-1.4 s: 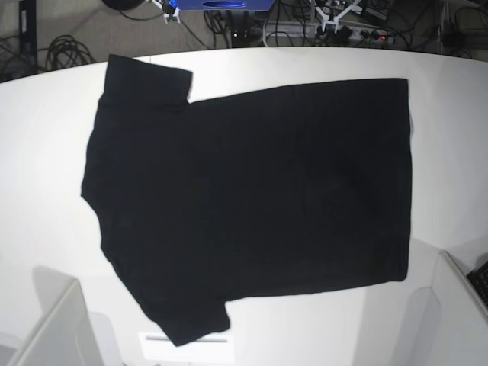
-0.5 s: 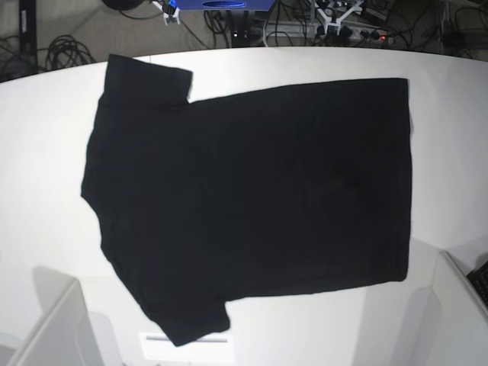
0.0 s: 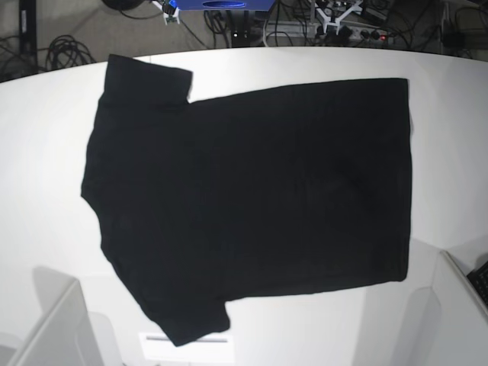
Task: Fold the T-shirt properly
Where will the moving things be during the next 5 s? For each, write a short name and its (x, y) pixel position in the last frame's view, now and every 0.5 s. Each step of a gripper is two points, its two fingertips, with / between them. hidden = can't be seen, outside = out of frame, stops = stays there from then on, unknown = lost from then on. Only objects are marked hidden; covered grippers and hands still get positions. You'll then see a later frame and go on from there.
robot's left gripper: (326, 5)/(326, 5) (333, 3)/(333, 3) (356, 2)/(356, 2) (372, 19)/(372, 19) (398, 40)/(398, 40) (435, 55)/(434, 55) (459, 64)/(433, 66) (440, 81)/(420, 86) (439, 88)/(418, 93) (418, 90)/(397, 95) (408, 95)/(388, 99)
robot's right gripper: outside outside outside (94, 11)/(94, 11) (63, 58)/(63, 58) (102, 107)/(85, 97) (87, 114)/(71, 98) (106, 110)/(90, 96) (117, 103)/(107, 95) (115, 96)/(115, 96) (115, 96)/(115, 96)

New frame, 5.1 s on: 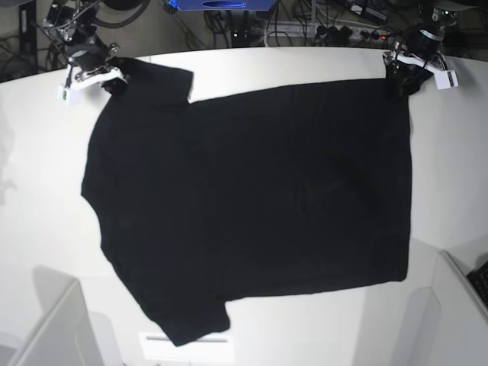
black T-shirt: (242, 194) (244, 189) (245, 184) (246, 181) (246, 182) (246, 185) (249, 194) (252, 202) (254, 212) (256, 217) (258, 220)
robot's left gripper: (407, 94)/(391, 98) (398, 93)/(397, 93) (403, 83)/(402, 83) (402, 85)/(401, 85) (402, 89)/(401, 89) (409, 103)/(409, 103) (421, 109)/(421, 109) (429, 116)/(428, 116) (432, 136)/(432, 136) (438, 149)/(437, 149) (437, 163)/(436, 164)
robot's right gripper: (115, 96)/(115, 96) (115, 94)/(114, 93) (111, 83)/(111, 83) (113, 85)/(112, 84) (107, 105)/(106, 105) (110, 124)/(110, 124) (110, 135)/(110, 135) (112, 171)/(111, 171) (125, 182)/(124, 181) (127, 198)/(127, 197) (134, 211)/(134, 210)

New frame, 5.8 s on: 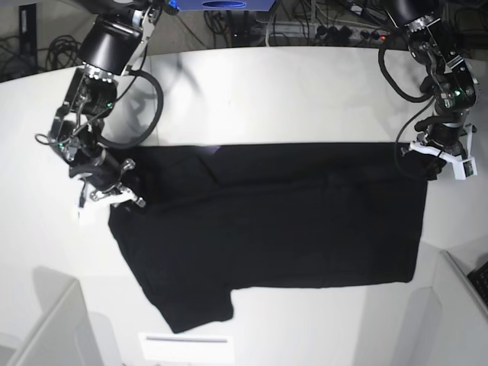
robot's left gripper: (431, 175)/(430, 175) (433, 176)/(432, 176) (444, 177)/(426, 186) (477, 157)/(455, 170) (475, 122)/(452, 132) (453, 118)/(434, 128) (446, 142)/(429, 155) (430, 153)/(413, 165) (435, 152)/(419, 167) (424, 161)/(423, 163) (418, 152)/(417, 153)
robot's right gripper: (137, 215)/(137, 214) (140, 212)/(139, 212) (144, 217)/(134, 207) (96, 215)/(83, 199) (98, 158)/(89, 140) (107, 148)/(100, 129) (109, 157)/(102, 137) (112, 170)/(106, 150) (115, 177)/(110, 158) (114, 171)/(111, 160) (111, 159)/(111, 158)

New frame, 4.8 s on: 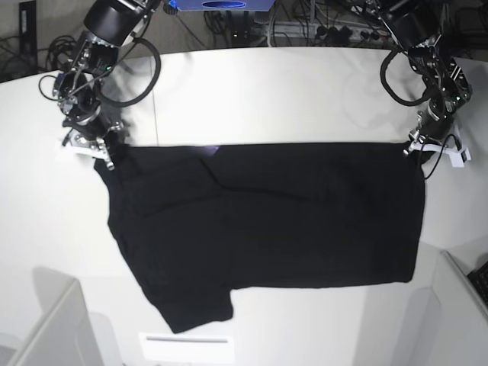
black T-shirt: (258, 222) (256, 204) (254, 182) (253, 163) (253, 152) stops
robot's left gripper: (417, 163)/(416, 164) (421, 145)/(419, 145) (423, 122)/(422, 122) (424, 102)/(422, 102) (422, 88)/(421, 88) (422, 83)/(421, 83) (444, 78)/(417, 87) (485, 92)/(458, 104) (451, 130)/(451, 130) (453, 140)/(452, 140) (456, 141)/(456, 141)
robot's right gripper: (112, 162)/(112, 161) (103, 143)/(103, 142) (102, 120)/(102, 119) (97, 99)/(97, 98) (98, 87)/(97, 86) (97, 87)/(96, 87) (99, 100)/(90, 84) (63, 110)/(54, 93) (98, 192)/(88, 181) (113, 253)/(95, 238) (139, 254)/(115, 244)

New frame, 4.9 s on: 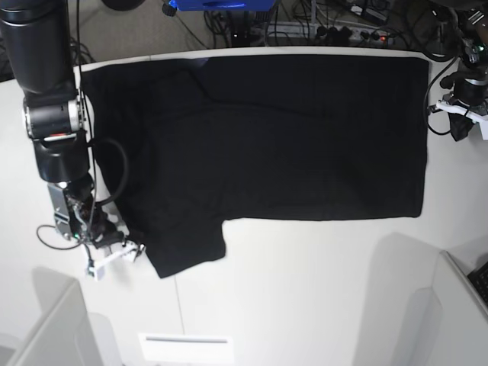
black T-shirt: (254, 148) (254, 148) (254, 148) (254, 148) (254, 148) (254, 148) (254, 147) (253, 143) (253, 140) (251, 135) (252, 128)
robot's left gripper: (455, 140)/(455, 140) (457, 142)/(457, 142) (459, 145)/(434, 159) (437, 196)/(412, 209) (425, 213)/(399, 225) (411, 217)/(405, 219) (405, 213)/(404, 214) (412, 209)/(411, 209) (416, 203)/(415, 203) (422, 189)/(420, 189) (428, 168)/(427, 168)
robot's right gripper: (135, 257)/(112, 246) (153, 252)/(130, 245) (145, 245)/(145, 245) (146, 245)/(146, 245) (145, 245)/(145, 245) (145, 245)/(145, 245) (146, 243)/(146, 243) (134, 246)/(133, 246) (125, 231)/(125, 231) (127, 213)/(127, 213) (112, 201)/(112, 201)

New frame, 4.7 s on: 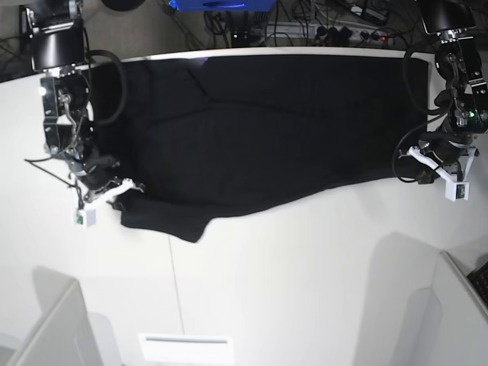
black T-shirt: (251, 133) (252, 126) (254, 118) (255, 115) (256, 112) (257, 108) (258, 106) (258, 105) (259, 106) (260, 106) (259, 120)
grey garment: hidden hidden hidden hidden (12, 245) (15, 233) (14, 229) stops
robot's left gripper: (419, 182)/(418, 183) (424, 160)/(422, 160) (429, 155)/(427, 155) (428, 146)/(426, 146) (427, 132)/(426, 132) (434, 122)/(433, 122) (432, 105)/(431, 105) (432, 105)/(431, 105) (460, 107)/(433, 106) (431, 105)/(431, 105) (410, 101)/(409, 101)
robot's right gripper: (124, 213)/(124, 213) (114, 195)/(114, 195) (118, 186)/(118, 186) (117, 176)/(117, 176) (111, 165)/(110, 165) (111, 148)/(111, 148) (111, 137)/(111, 137) (112, 127)/(112, 127) (102, 125)/(87, 115) (120, 126)/(119, 126) (119, 123)/(118, 123)

